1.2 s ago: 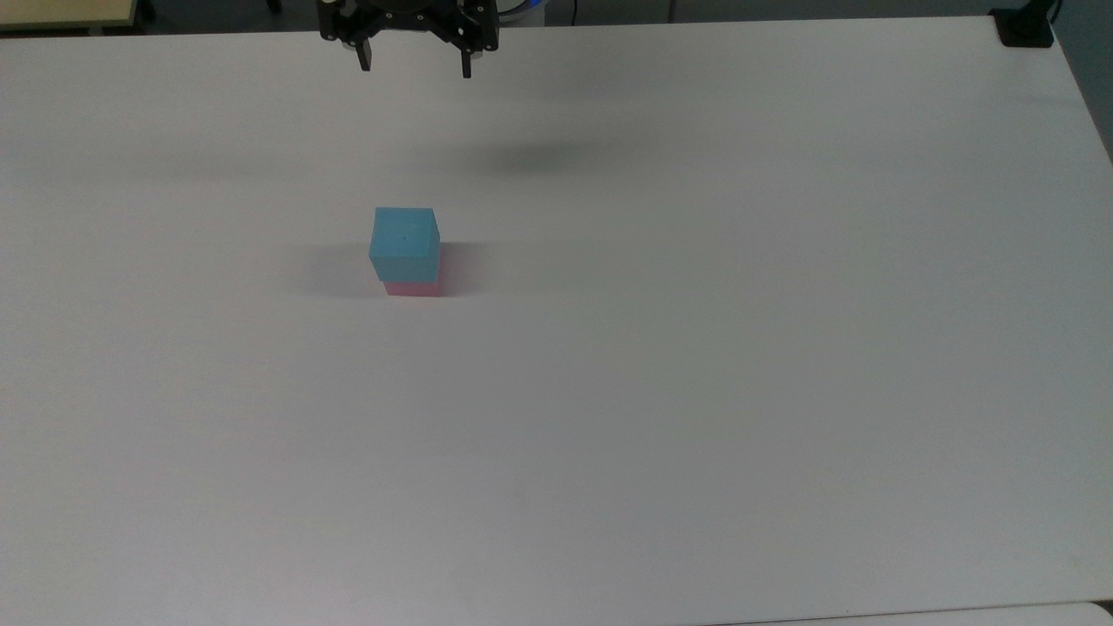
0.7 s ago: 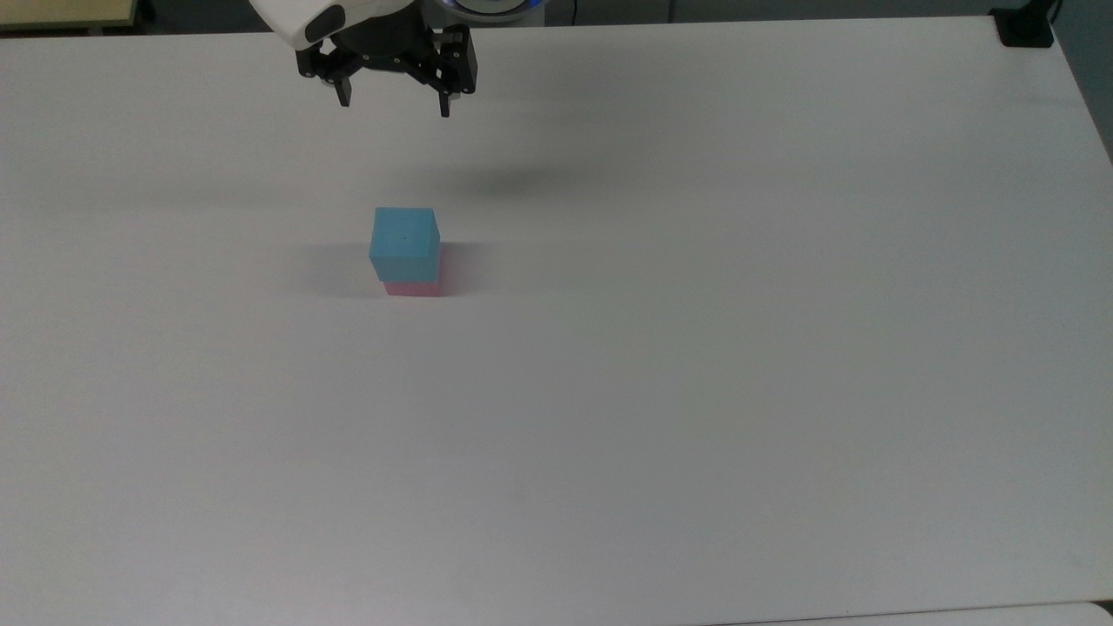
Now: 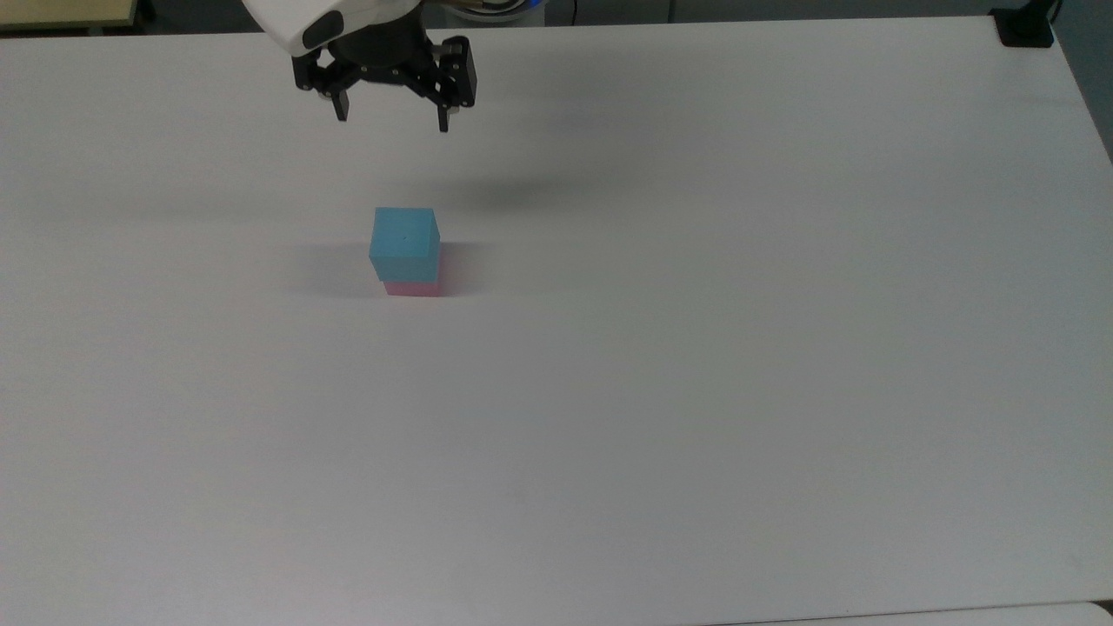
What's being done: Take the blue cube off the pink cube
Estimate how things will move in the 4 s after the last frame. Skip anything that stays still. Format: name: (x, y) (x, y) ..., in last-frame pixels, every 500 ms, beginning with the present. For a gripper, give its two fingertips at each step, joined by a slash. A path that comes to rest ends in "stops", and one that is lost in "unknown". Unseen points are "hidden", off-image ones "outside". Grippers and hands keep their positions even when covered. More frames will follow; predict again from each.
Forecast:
blue cube: (405, 245) (405, 245) (404, 245) (399, 240) (330, 196) (222, 149) (197, 155) stops
gripper: (348, 114)/(439, 123) (358, 206)/(444, 214) (362, 243)/(443, 249) (376, 246)/(429, 249) (305, 200)/(361, 200) (194, 153)/(246, 151) (175, 173)/(223, 171) (151, 167)/(223, 163) (201, 110)/(287, 116)

